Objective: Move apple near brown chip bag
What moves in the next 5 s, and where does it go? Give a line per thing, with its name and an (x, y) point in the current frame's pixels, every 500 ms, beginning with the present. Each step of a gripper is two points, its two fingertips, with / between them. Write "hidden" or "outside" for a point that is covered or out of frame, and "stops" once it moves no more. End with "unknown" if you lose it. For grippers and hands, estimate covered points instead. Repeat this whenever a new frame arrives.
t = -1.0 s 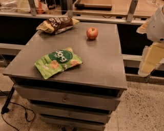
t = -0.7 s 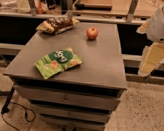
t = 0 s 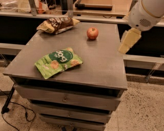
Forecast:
red apple: (92, 34) (92, 34) (92, 34) (92, 34) (92, 34) (92, 34) (92, 34) (92, 34) (92, 34) (92, 33) (86, 30)
robot gripper: (120, 53)/(124, 19) (110, 46)/(123, 19) (104, 42)/(123, 21) (100, 41)/(120, 21) (96, 40)/(115, 20) (90, 39)/(108, 20) (86, 39)/(101, 20) (85, 38)/(99, 21) (88, 38)/(100, 23) (89, 37)/(96, 26) (84, 35)/(89, 25)

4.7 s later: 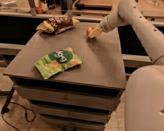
red apple: (92, 32) (83, 29) (74, 29) (67, 31) (62, 31) (59, 31) stops
robot gripper: (90, 37)/(95, 27) (80, 34)/(85, 25) (72, 35)/(77, 25) (64, 36)/(69, 26) (59, 37)/(64, 27) (56, 37)/(62, 27) (56, 38)/(62, 27) (58, 38)/(64, 26) (60, 39)/(70, 23) (70, 36)/(83, 18) (82, 32)/(96, 15)

